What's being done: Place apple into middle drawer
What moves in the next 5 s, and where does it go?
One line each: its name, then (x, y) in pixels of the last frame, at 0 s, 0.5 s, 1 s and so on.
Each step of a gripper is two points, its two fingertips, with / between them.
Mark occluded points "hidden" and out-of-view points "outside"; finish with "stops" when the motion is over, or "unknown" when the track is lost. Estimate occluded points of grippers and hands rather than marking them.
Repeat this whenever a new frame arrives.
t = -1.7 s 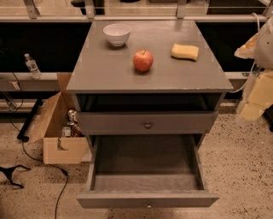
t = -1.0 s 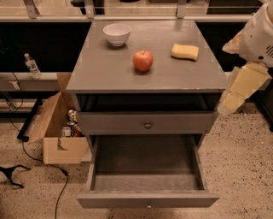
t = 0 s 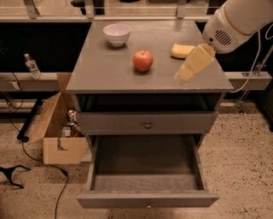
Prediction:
red apple: (143, 61) (143, 61) (143, 61) (143, 61) (143, 61) (143, 61) (142, 61) (136, 62) (134, 64) (138, 66) (161, 78)
robot gripper with yellow fingers: (177, 81)/(203, 39) (173, 82)/(197, 41) (162, 80)/(185, 44) (150, 76)/(172, 46) (142, 73)/(163, 46) (134, 70)/(153, 47) (126, 67)/(144, 47) (121, 66)/(134, 51) (124, 68)/(134, 55) (129, 71)/(140, 55) (153, 87)/(163, 65)

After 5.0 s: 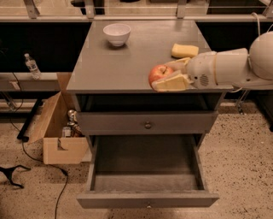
red apple: (161, 78) (158, 87) (157, 110) (156, 138) (153, 150) (149, 155) (145, 159) (140, 161) (137, 163) (134, 164) (134, 164)
robot gripper with yellow fingers: (153, 87)/(163, 65) (151, 97)/(160, 75) (150, 119)/(158, 98) (149, 148)/(157, 127) (147, 160)/(154, 140) (142, 163)/(150, 144) (138, 166)/(146, 149) (133, 169)/(142, 152) (130, 170)/(139, 154) (128, 171)/(137, 156) (127, 170)/(137, 155)

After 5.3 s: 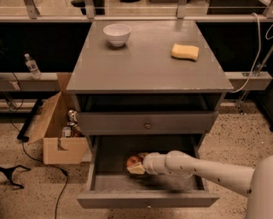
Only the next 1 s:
robot gripper with yellow fingers: (128, 169)/(137, 154) (129, 170)/(141, 152) (130, 177)/(148, 148)

